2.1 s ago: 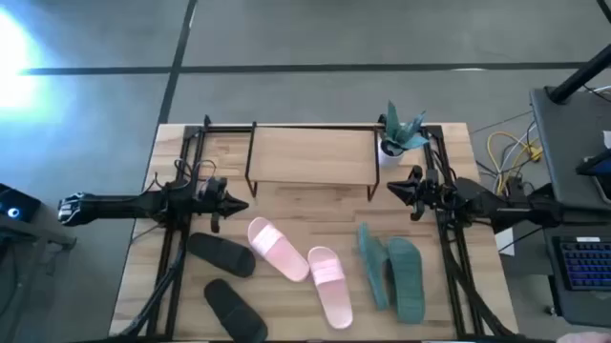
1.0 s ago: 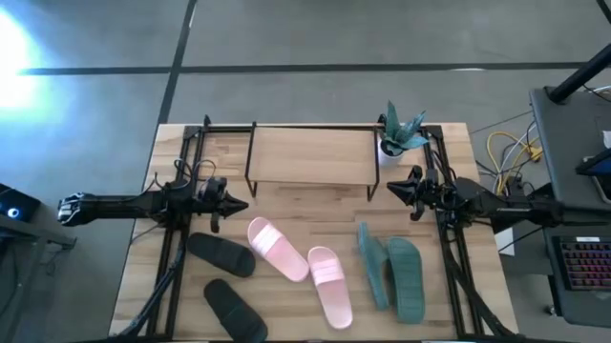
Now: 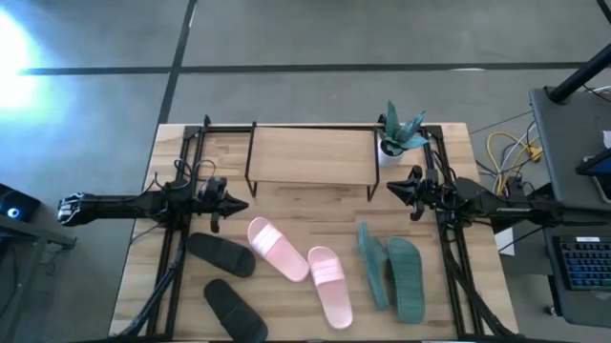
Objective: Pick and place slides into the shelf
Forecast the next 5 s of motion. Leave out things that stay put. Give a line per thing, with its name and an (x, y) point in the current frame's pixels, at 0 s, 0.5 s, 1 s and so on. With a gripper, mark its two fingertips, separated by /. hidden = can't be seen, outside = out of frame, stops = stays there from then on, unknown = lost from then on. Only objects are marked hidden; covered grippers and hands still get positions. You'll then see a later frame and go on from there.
robot's left gripper: (248, 207)/(248, 207) (248, 207)/(248, 207) (248, 207)/(248, 207) (247, 190)/(247, 190) (242, 177)/(242, 177) (220, 175)/(220, 175) (241, 185)/(241, 185) stops
robot's right gripper: (386, 186)/(386, 184) (386, 186)/(386, 184) (387, 184)/(387, 182) (391, 177)/(390, 177) (399, 169)/(398, 169) (396, 159)/(395, 159) (376, 172)/(377, 171) (386, 217)/(387, 215) (392, 259)/(393, 257) (394, 268)/(397, 260) (388, 263)/(392, 248)

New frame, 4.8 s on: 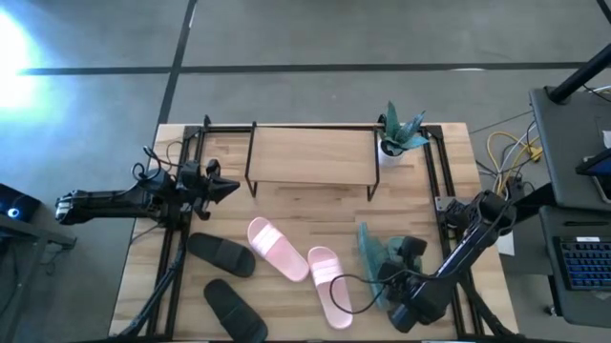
green slide sandal: (373, 264) (373, 264) (368, 259) (362, 213) (351, 156) (338, 152) (336, 147) (337, 147) (334, 153) (336, 153) (338, 153)
robot's right gripper: (389, 262)/(394, 248) (384, 253)/(388, 242) (378, 246)/(378, 246) (369, 205)/(370, 205) (357, 142)/(357, 142) (343, 139)/(344, 139) (345, 128)/(346, 126) (347, 137)/(350, 134) (346, 151)/(353, 141) (315, 151)/(315, 151) (308, 145)/(309, 145)

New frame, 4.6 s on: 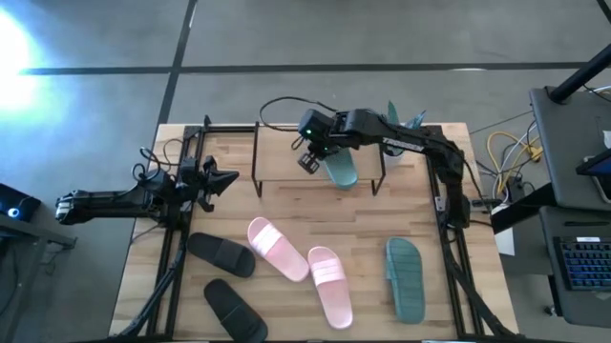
robot's left gripper: (241, 175)/(241, 175) (242, 175)/(242, 175) (242, 174)/(242, 174) (243, 175)/(243, 175) (243, 175)/(243, 175) (243, 175)/(243, 175) (243, 175)/(243, 175) (243, 175)/(243, 175) (248, 188)/(248, 188) (250, 201)/(250, 201) (252, 197)/(252, 197)
robot's right gripper: (313, 150)/(313, 149) (311, 144)/(311, 143) (324, 137)/(324, 137) (349, 141)/(349, 140) (335, 152)/(336, 152) (330, 146)/(330, 146) (350, 159)/(350, 159) (377, 214)/(378, 214) (395, 280)/(408, 275) (391, 301)/(407, 293) (388, 301)/(403, 293)

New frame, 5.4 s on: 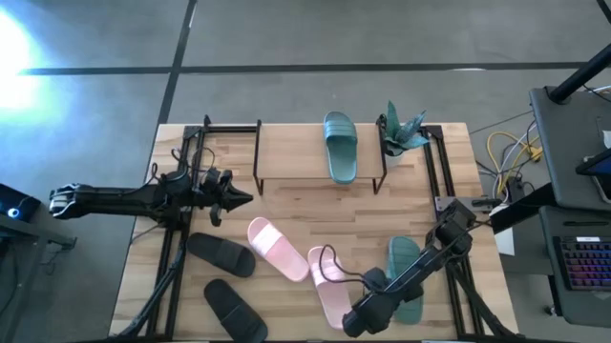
green slide sandal: (406, 280) (411, 276) (416, 272) (419, 270) (419, 270) (419, 270) (419, 270) (419, 266) (417, 267) (374, 270) (361, 271)
robot's left gripper: (252, 197)/(252, 197) (255, 195)/(255, 195) (261, 197)/(261, 197) (262, 198)/(262, 198) (262, 198)/(262, 198) (262, 198)/(262, 198) (262, 199)/(262, 199) (262, 199)/(262, 199) (262, 199)/(262, 199) stops
robot's right gripper: (391, 297)/(404, 291) (395, 297)/(406, 290) (415, 279)/(428, 274) (411, 279)/(422, 271) (417, 285)/(429, 278) (415, 290)/(425, 281) (414, 289)/(424, 280) (419, 283)/(422, 280) (419, 270)/(421, 269) (389, 248)/(389, 248) (372, 281)/(373, 281)

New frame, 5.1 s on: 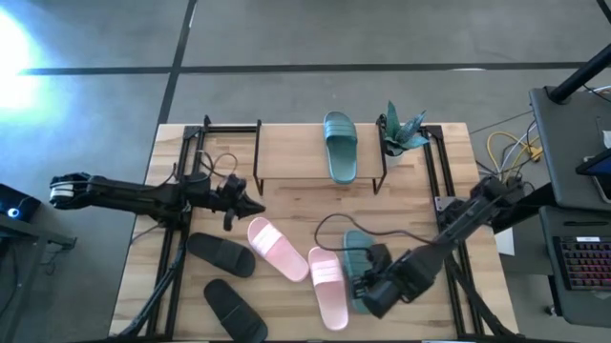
green slide sandal: (361, 272) (361, 272) (361, 272) (361, 272) (362, 272) (367, 271) (386, 271) (403, 271) (409, 272) stops
robot's left gripper: (265, 209)/(265, 209) (275, 221)/(275, 221) (307, 255)/(307, 255) (327, 264)/(327, 264) (338, 269)/(338, 269) (350, 267)/(350, 267) (349, 265)/(349, 265) (346, 266)/(346, 266) (307, 248)/(307, 248) (275, 225)/(275, 225) (267, 222)/(267, 222)
robot's right gripper: (367, 281)/(367, 281) (373, 279)/(373, 279) (371, 274)/(372, 274) (379, 266)/(379, 266) (374, 273)/(374, 273) (380, 276)/(381, 276) (407, 271)/(407, 271) (420, 273)/(420, 273) (407, 292)/(414, 286) (408, 281)/(415, 266) (404, 272)/(409, 259)

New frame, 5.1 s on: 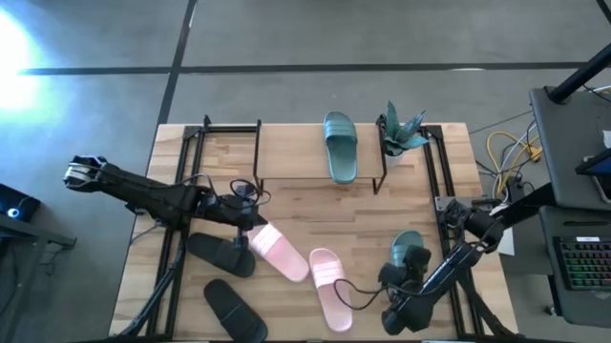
green slide sandal: (408, 271) (406, 270) (355, 238) (327, 199) (318, 170) (308, 141) stops
robot's left gripper: (267, 222)/(267, 222) (265, 219)/(265, 219) (256, 209)/(256, 209) (253, 205)/(253, 205) (252, 197)/(252, 197) stops
robot's right gripper: (405, 268)/(410, 257) (407, 254)/(407, 253) (358, 222)/(358, 222) (311, 153)/(311, 152) (307, 127)/(308, 127) (311, 117)/(311, 117) (316, 125)/(316, 124) (316, 134)/(319, 126) (339, 142)/(345, 138) (346, 163)/(347, 163) (347, 171)/(347, 171)

